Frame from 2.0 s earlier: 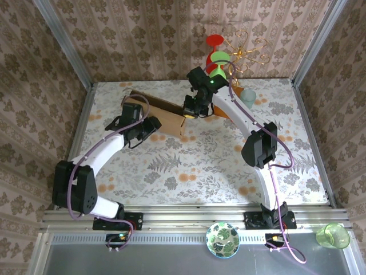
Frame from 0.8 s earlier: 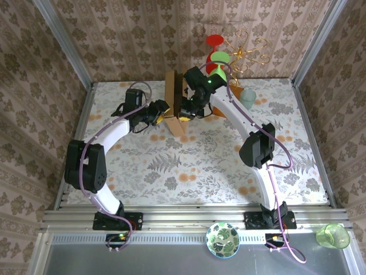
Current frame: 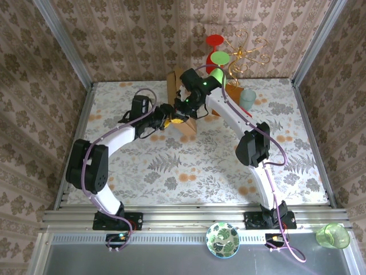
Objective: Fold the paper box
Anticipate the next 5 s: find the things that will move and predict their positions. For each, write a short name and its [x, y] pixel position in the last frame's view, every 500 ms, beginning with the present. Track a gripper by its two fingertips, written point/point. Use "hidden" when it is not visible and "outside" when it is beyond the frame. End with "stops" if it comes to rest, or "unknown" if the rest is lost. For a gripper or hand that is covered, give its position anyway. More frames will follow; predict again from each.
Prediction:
brown cardboard box: [181, 103] [177, 108] [173, 113] [171, 116] stops
robot's left gripper: [171, 120]/[176, 111] [168, 129]/[171, 120] [144, 151]/[147, 140] [143, 124]/[148, 113] [154, 130]/[158, 122] [153, 137]/[156, 131] [152, 127]/[156, 116] [159, 129]/[162, 123] [159, 127]/[160, 127] [155, 128]/[156, 119] [159, 122]/[160, 116]
robot's right gripper: [172, 121]/[172, 121] [168, 131]/[168, 131] [166, 158]/[172, 158] [180, 133]/[188, 138] [189, 128]/[195, 138] [189, 126]/[194, 137] [188, 126]/[193, 137] [189, 126]/[194, 137] [190, 126]/[195, 136] stops

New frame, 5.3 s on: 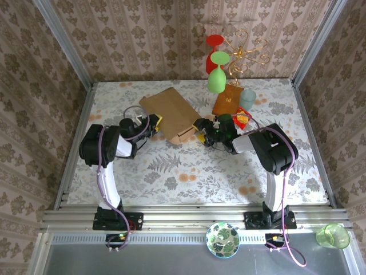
brown cardboard box: [171, 115] [168, 117] [163, 119] [159, 122] [159, 122] [160, 122] [165, 126] [170, 127] [172, 128] [177, 130] [178, 136]
robot's left gripper: [161, 121]/[161, 117] [157, 123]/[157, 122] [150, 129]/[150, 129] [148, 123]/[148, 123] [146, 132]/[145, 127] [147, 129]/[147, 129] [157, 136]/[157, 136] [160, 141]/[160, 137] [151, 149]/[150, 134] [125, 124]/[137, 112] [146, 127]/[157, 119]
robot's right gripper: [193, 125]/[197, 135] [194, 124]/[198, 135] [193, 122]/[198, 132] [191, 123]/[198, 133] [190, 124]/[196, 134] [189, 124]/[195, 134] [182, 134]/[189, 143] [191, 141]/[195, 145] [197, 140]/[197, 141] [206, 140]/[206, 140] [211, 143]/[211, 143]

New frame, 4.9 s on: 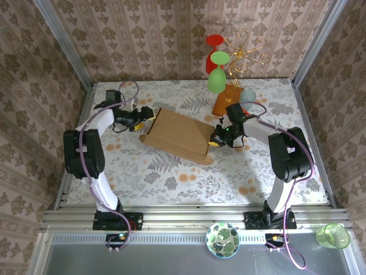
robot's left gripper: [144, 125]/[154, 117] [151, 127]/[160, 119] [145, 134]/[155, 125] [156, 132]/[164, 124] [161, 134]/[165, 129] [158, 136]/[160, 128] [160, 144]/[160, 135] [164, 148]/[162, 138] [164, 151]/[162, 141] [164, 149]/[162, 139] [164, 148]/[162, 138]
robot's right gripper: [210, 143]/[210, 143] [210, 142]/[210, 142] [211, 142]/[211, 142] [210, 142]/[210, 142] [210, 141]/[211, 141] [212, 126]/[220, 134] [218, 121]/[231, 124] [226, 116]/[237, 118] [219, 125]/[225, 117] [212, 125]/[222, 114] [218, 114]/[226, 129]

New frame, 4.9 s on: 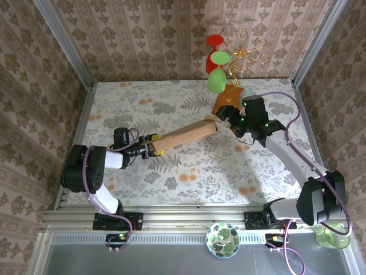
brown cardboard box: [182, 135] [182, 135] [184, 135] [187, 136] [197, 141] [202, 146] [202, 144] [203, 142] [204, 140] stops
robot's left gripper: [164, 148]/[162, 138] [164, 148]/[162, 138] [164, 148]/[162, 138] [157, 144]/[154, 124] [139, 122]/[156, 118] [143, 129]/[153, 131] [154, 136]/[167, 145] [161, 136]/[173, 144] [168, 140]/[175, 144] [171, 140]/[175, 142] [172, 139]/[175, 140]
robot's right gripper: [217, 114]/[228, 125] [210, 116]/[215, 135] [207, 122]/[211, 136] [211, 123]/[213, 133] [228, 130]/[230, 139] [229, 135]/[232, 144] [229, 132]/[232, 141] [229, 131]/[232, 140] stops

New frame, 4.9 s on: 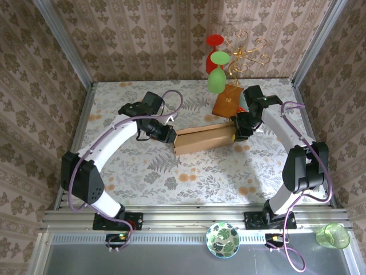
brown cardboard box: [205, 138] [205, 136] [202, 142] [196, 143] stops
robot's left gripper: [172, 140]/[175, 140] [173, 137]/[174, 137] [166, 137]/[167, 138] [160, 138]/[161, 138] [161, 139]/[161, 139] [160, 137]/[161, 137] stops
robot's right gripper: [230, 128]/[232, 138] [228, 121]/[232, 135] [236, 104]/[245, 121] [230, 113]/[243, 117] [231, 120]/[243, 122] [229, 125]/[238, 124] [232, 132]/[236, 131] [230, 131]/[236, 131] [230, 135]/[235, 134] [231, 134]/[232, 134] [231, 134]/[231, 134]

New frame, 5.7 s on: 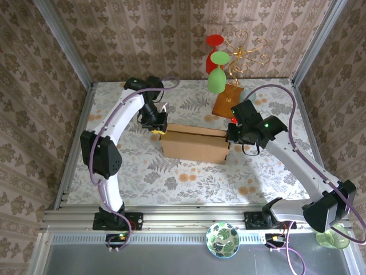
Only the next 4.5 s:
robot's left gripper: [162, 134]/[164, 134] [162, 133]/[164, 133] [162, 134]/[167, 133] [157, 134]/[165, 132] [158, 127]/[166, 127] [151, 134]/[160, 128] [161, 139]/[168, 118] [166, 142]/[171, 121] [161, 150]/[166, 128] [167, 150]/[170, 132]
robot's right gripper: [232, 136]/[232, 136] [231, 137]/[231, 137] [233, 143]/[233, 143] stops

